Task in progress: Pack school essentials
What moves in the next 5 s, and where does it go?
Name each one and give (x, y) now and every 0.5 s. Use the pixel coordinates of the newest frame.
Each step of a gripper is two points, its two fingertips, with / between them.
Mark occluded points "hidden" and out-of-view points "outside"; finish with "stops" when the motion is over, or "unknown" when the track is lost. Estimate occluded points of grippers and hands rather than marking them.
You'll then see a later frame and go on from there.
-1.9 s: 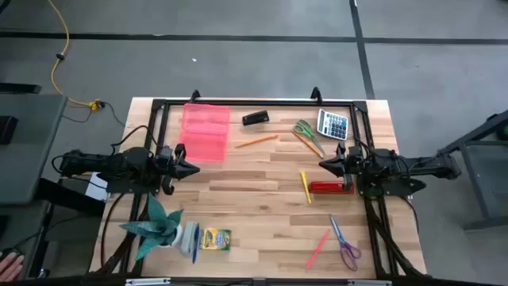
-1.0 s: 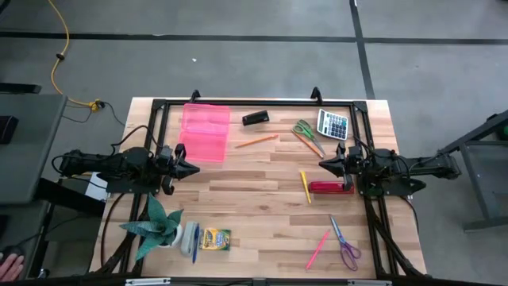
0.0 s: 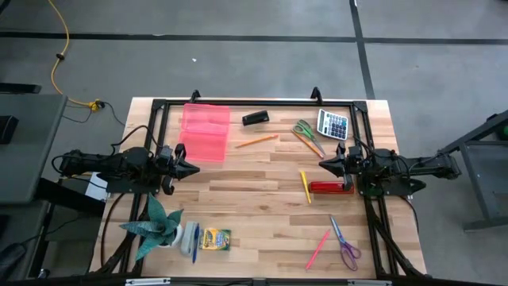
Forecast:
robot's left gripper: (200, 171)/(200, 171) (200, 171)/(200, 171) (200, 171)/(200, 171) (200, 171)/(200, 171) (200, 171)/(200, 171) (200, 171)/(200, 171) (200, 171)/(200, 171) (195, 164)/(195, 164) (187, 136)/(187, 136) (196, 128)/(196, 128) (201, 133)/(201, 133)
robot's right gripper: (318, 164)/(318, 164) (318, 164)/(318, 164) (318, 164)/(318, 164) (318, 164)/(318, 164) (318, 164)/(318, 164) (318, 164)/(318, 164) (347, 137)/(347, 137) (314, 136)/(314, 136) (308, 127)/(308, 127) (308, 122)/(308, 122) (311, 142)/(314, 139)

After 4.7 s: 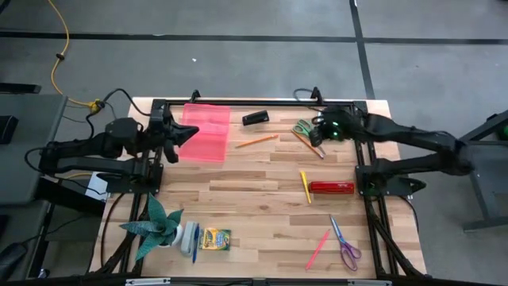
orange pencil: (307, 145) (307, 145) (307, 145) (305, 146) (300, 149) (277, 139) (259, 133) (255, 137) (243, 136) (227, 131) (210, 127)
robot's left gripper: (200, 129)/(200, 129) (204, 139)/(204, 139) (209, 149)/(209, 149) (209, 148)/(209, 148) (213, 147)/(213, 147) (220, 127)/(220, 132) (241, 126)/(241, 138) (256, 135)/(255, 145) (257, 136)/(257, 138) (246, 128)/(246, 129) (207, 120)/(207, 120)
robot's right gripper: (315, 130)/(315, 130) (310, 147)/(316, 142) (308, 151)/(313, 147) (309, 150)/(312, 148) (306, 154)/(306, 154) (269, 141)/(269, 141) (261, 140)/(261, 140) (255, 146)/(255, 146) (255, 146)/(255, 146) (260, 143)/(261, 140) (272, 134)/(274, 124)

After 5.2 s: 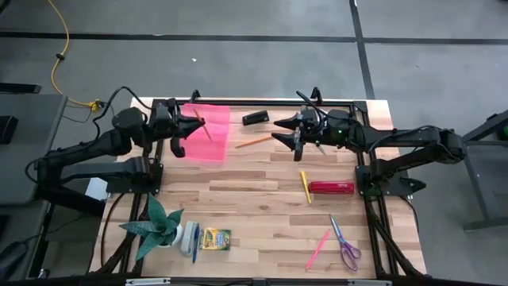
robot's left gripper: (205, 120)/(205, 121) (206, 106)/(206, 106) (210, 112)/(210, 112) (212, 121)/(212, 121) (209, 123)/(209, 124) (210, 118)/(209, 125) (227, 102)/(228, 109) (210, 115)/(210, 123) stops
robot's right gripper: (272, 134)/(274, 124) (272, 135)/(274, 125) (272, 135)/(274, 125) (272, 134)/(275, 124) (272, 134)/(275, 124) (272, 134)/(275, 124) (272, 131)/(275, 121) (272, 131)/(275, 121) (289, 108)/(298, 104) (298, 124)/(305, 120) (299, 128)/(306, 123)

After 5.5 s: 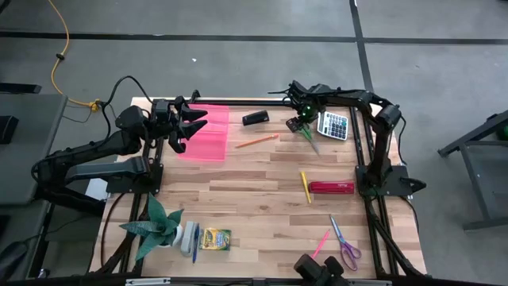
green-handled scissors: (307, 136) (307, 136) (307, 136) (307, 136) (299, 134) (278, 129) (257, 125) (253, 121) (253, 117) (245, 114) (225, 113)
robot's left gripper: (207, 113)/(207, 121) (207, 113)/(207, 121) (207, 113)/(207, 121) (207, 113)/(207, 121) (207, 113)/(207, 121) (207, 107)/(208, 115) (228, 116)/(229, 125) (250, 116)/(254, 128) (256, 114)/(261, 125) (256, 116)/(256, 117) (231, 104)/(231, 105)
robot's right gripper: (297, 129)/(304, 124) (297, 127)/(304, 122) (297, 129)/(304, 125) (299, 128)/(303, 126) (298, 131)/(301, 129) (272, 110)/(273, 109) (252, 116)/(252, 114) (256, 105)/(257, 104) (254, 106)/(255, 105) (255, 104)/(256, 103) (275, 106)/(284, 96)

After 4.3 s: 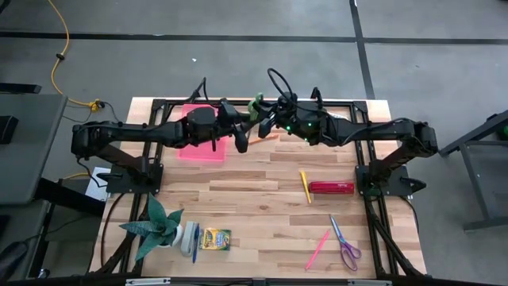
green-handled scissors: (253, 114) (233, 113) (213, 113) (203, 111) (207, 110) (208, 114) (209, 119) (209, 123) stops
robot's left gripper: (256, 115)/(258, 119) (247, 113)/(248, 114) (213, 116)/(213, 116) (214, 107)/(214, 108) (209, 114)/(209, 115) (206, 121)/(206, 121) (207, 118)/(208, 120) (207, 114)/(208, 118) (222, 105)/(224, 110) (215, 122)/(216, 130) (213, 124)/(213, 132)
robot's right gripper: (255, 104)/(256, 104) (262, 104)/(268, 99) (274, 119)/(281, 105) (272, 119)/(278, 104) (274, 120)/(281, 106) (273, 121)/(280, 107) (272, 122)/(279, 108) (272, 122)/(279, 108) (279, 135)/(285, 121) (276, 146)/(278, 133) (270, 137)/(275, 125)

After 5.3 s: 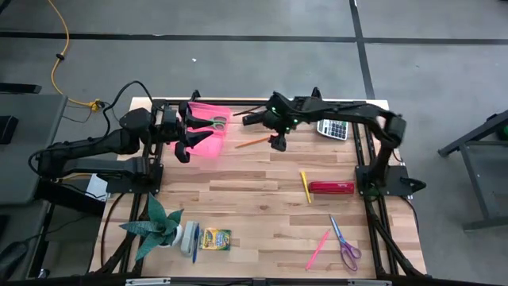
orange pencil: (257, 141) (257, 141) (259, 138) (260, 132) (258, 126) (257, 120) (243, 129) (242, 126) (239, 126) (221, 123) (205, 119)
robot's left gripper: (213, 124)/(213, 131) (212, 120)/(213, 128) (212, 119)/(213, 127) (212, 119)/(213, 127) (223, 121)/(224, 129) (241, 122)/(242, 133) (250, 132)/(249, 143) (248, 129)/(249, 135) (248, 131)/(248, 132) (212, 115)/(212, 116) (210, 124)/(210, 124)
robot's right gripper: (269, 143)/(271, 131) (275, 143)/(275, 132) (275, 140)/(275, 138) (285, 146)/(285, 146) (275, 138)/(275, 138) (265, 138)/(265, 138) (250, 150)/(250, 150) (250, 148)/(250, 148) (250, 148)/(250, 147) (273, 133)/(277, 122) (281, 126)/(286, 115)

